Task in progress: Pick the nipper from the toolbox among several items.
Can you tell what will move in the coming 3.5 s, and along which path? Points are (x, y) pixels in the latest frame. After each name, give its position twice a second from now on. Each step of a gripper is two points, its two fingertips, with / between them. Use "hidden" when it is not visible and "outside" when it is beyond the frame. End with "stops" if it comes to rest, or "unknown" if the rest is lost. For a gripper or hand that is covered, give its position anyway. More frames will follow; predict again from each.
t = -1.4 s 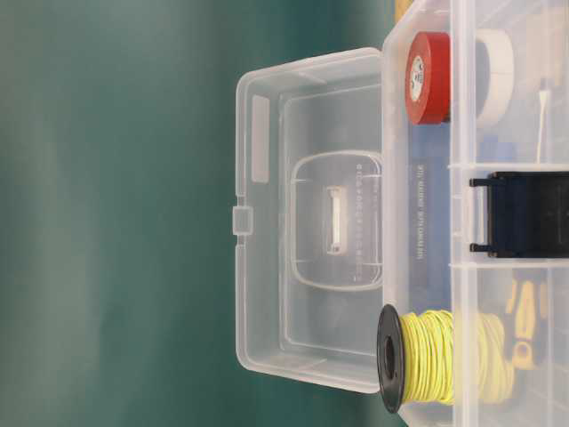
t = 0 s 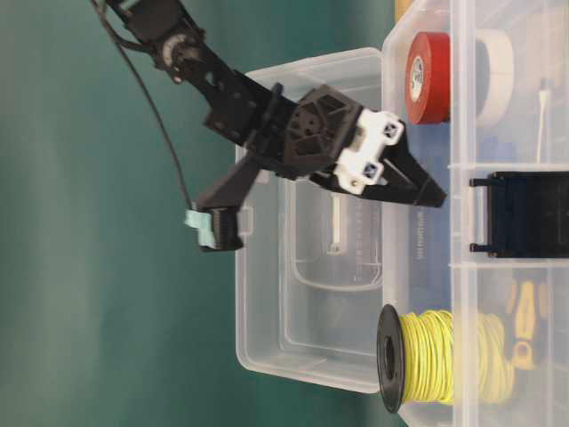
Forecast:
blue-handled nipper: (503, 210) (503, 210) (461, 213) (346, 219) (298, 231) hidden hidden hidden
black robot gripper: (443, 201)/(436, 198) (500, 206)/(493, 204) (471, 202)/(463, 199) (346, 200)/(337, 199) (292, 198)/(276, 200) outside outside (292, 92)/(269, 122)

